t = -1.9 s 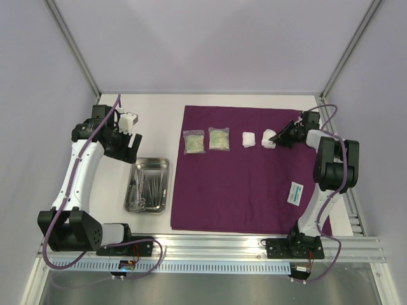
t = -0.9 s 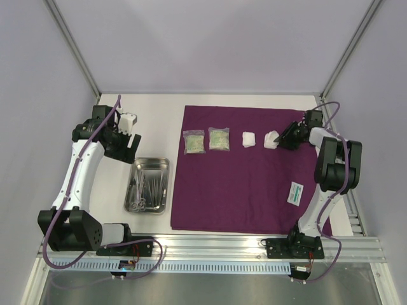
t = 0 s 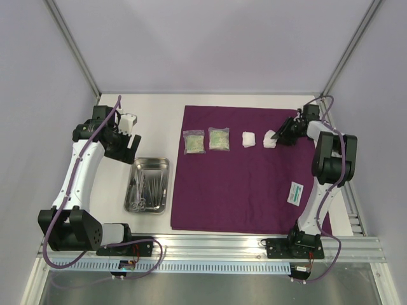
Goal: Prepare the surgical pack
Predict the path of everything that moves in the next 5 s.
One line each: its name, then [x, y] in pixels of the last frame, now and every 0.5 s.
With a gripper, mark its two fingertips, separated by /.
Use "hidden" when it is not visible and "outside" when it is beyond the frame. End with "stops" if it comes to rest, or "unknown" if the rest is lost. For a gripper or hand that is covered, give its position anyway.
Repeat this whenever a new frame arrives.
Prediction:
white gauze pad: [270, 139] [265, 135] [259, 133] [249, 135] [249, 136] [248, 136] [247, 136] [228, 131] [205, 131] [185, 146] [165, 161]
white gauze pad: [249, 139] [249, 139] [249, 139] [249, 139] [249, 139] [249, 139] [247, 140] [229, 134] [206, 134] [186, 149] [165, 163]
robot's left gripper: [116, 156]/[134, 162] [116, 156]/[134, 162] [116, 156]/[134, 162] [116, 156]/[134, 162] [116, 156]/[134, 162] [116, 156]/[134, 162] [116, 156]/[134, 162] [117, 157]/[135, 162] [120, 155]/[138, 163] [114, 167]/[131, 172] [124, 167]/[138, 172]
robot's right gripper: [272, 138]/[276, 141] [271, 140]/[271, 140] [253, 132]/[253, 132] [249, 135]/[250, 135] [252, 133]/[257, 136] [251, 135]/[258, 139] [247, 135]/[251, 138] [245, 133]/[245, 134] [188, 135]/[188, 135] [147, 160]/[147, 159] [152, 170]/[152, 170]

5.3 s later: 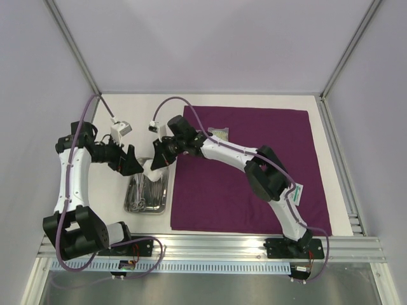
white gauze pad: [153, 170] [151, 167] [151, 166] [150, 168] [152, 162] [152, 165] [149, 167] [147, 168] stops
white gauze pad: [153, 172] [152, 169] [152, 168] [151, 169] [153, 164] [153, 166] [150, 170] stops
robot's left gripper: [132, 161]/[144, 170] [138, 159]/[147, 166] [147, 165]/[150, 168] [147, 168]/[147, 168] [150, 163]/[150, 163] [151, 164]/[151, 164] [145, 170]/[146, 169] [139, 169]/[147, 168] [135, 160]/[140, 160] [143, 165]/[143, 165] [139, 167]/[140, 167]
robot's right gripper: [153, 167]/[153, 167] [150, 163]/[150, 162] [150, 164]/[150, 164] [152, 160]/[156, 157] [163, 157]/[167, 154] [162, 157]/[167, 154] [163, 157]/[167, 154] [163, 157]/[167, 154] [163, 157]/[168, 154] [167, 160]/[171, 156] [171, 158]/[175, 155]

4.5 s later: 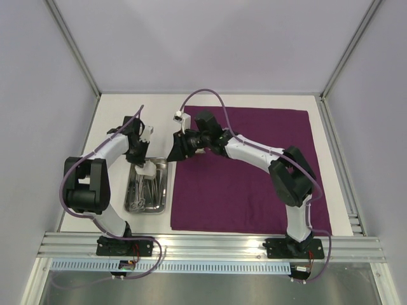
white and green packet: hidden hidden [295, 193] [295, 193] [295, 194] [293, 193] [293, 193] [294, 193] [286, 185] [235, 163] [155, 168]
robot's left gripper: [142, 165]/[143, 166] [138, 167]/[139, 167] [135, 159]/[142, 160] [127, 157]/[139, 161] [132, 158]/[143, 162] [131, 157]/[143, 162] [131, 157]/[143, 162] [131, 157]/[143, 162] [131, 158]/[143, 162] [118, 159]/[131, 162] [114, 169]/[127, 172]
robot's right gripper: [168, 159]/[172, 156] [171, 157]/[176, 154] [218, 144]/[232, 143] [289, 177]/[304, 186] [289, 189]/[303, 198] [289, 193]/[292, 195] [288, 190]/[296, 195] [292, 192]/[292, 192] [289, 183]/[289, 183] [224, 155]/[224, 155] [154, 170]/[154, 170]

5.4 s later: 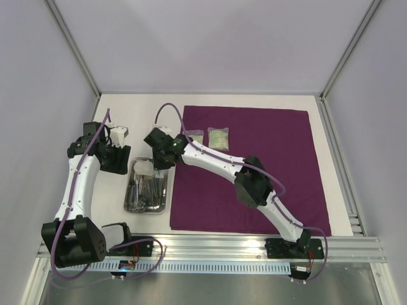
clear pouch with pale green contents: [194, 142] hidden hidden hidden hidden [187, 143] [175, 148] [159, 156] [146, 169] [140, 182] [141, 185]
robot's right gripper: [159, 168]/[159, 168] [163, 173]/[163, 173] [157, 172]/[162, 172] [181, 138]/[189, 138] [198, 144]/[205, 144] [195, 146]/[195, 146] [197, 147]/[197, 147] [190, 138]/[190, 138] [147, 186]/[147, 186] stops

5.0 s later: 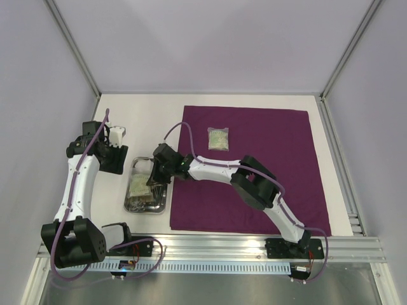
clear pouch with pale green contents: [219, 139] [219, 139] [219, 139] [219, 139] [218, 139] [216, 138] [187, 160] [153, 181] [143, 187] stops
robot's right gripper: [149, 183]/[149, 183] [148, 185]/[151, 185] [150, 179]/[159, 179] [203, 133]/[215, 135] [222, 141]/[231, 144] [220, 141]/[220, 141] [196, 153]/[196, 153] [155, 185]/[155, 185] [147, 187]/[147, 187] [146, 183]/[153, 184] [161, 171]/[170, 169]

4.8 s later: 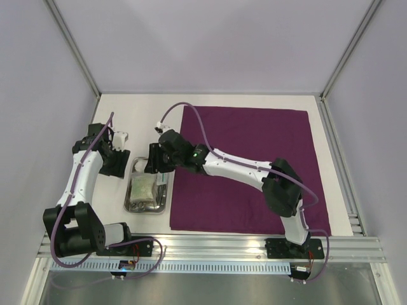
white gauze pad: [145, 167] [145, 167] [145, 167] [140, 167] [135, 168] [135, 168] [137, 168] [137, 169] [134, 173] [136, 168] [143, 165]
white gauze pad: [147, 170] [147, 170] [147, 170] [143, 170] [138, 170] [138, 170] [140, 170] [140, 171] [136, 174] [139, 169] [146, 166]
white and green packet: [162, 174] [162, 174] [162, 174] [157, 173] [152, 170] hidden hidden hidden [151, 171] [154, 165] [161, 160]
clear pouch with pale green contents: [142, 188] [142, 188] [142, 188] [141, 189] [141, 188] [142, 188] [144, 188] [145, 189] [146, 191] [148, 186] [157, 182]
clear pouch with pale green contents: [143, 188] [143, 188] [143, 188] [141, 187] [141, 186] [142, 186] [144, 186] [145, 186] [144, 189] [147, 185] [155, 181]
steel tray with instruments: [147, 186] [147, 186] [147, 186] [145, 184] [145, 183] [147, 182] [149, 182] [149, 183] [148, 186] [151, 180] [159, 175]
robot's left gripper: [110, 174]/[123, 177] [116, 178]/[128, 181] [120, 180]/[130, 183] [118, 179]/[128, 181] [110, 180]/[121, 181] stops
robot's right gripper: [147, 170]/[154, 169] [168, 179]/[176, 178] [167, 180]/[172, 179] [165, 181]/[167, 180] [162, 171]/[164, 170] [164, 173]/[168, 171] [168, 175]/[170, 173] [167, 174]/[169, 173] [165, 175]/[166, 174] [163, 171]/[164, 170] [175, 162]/[176, 162]

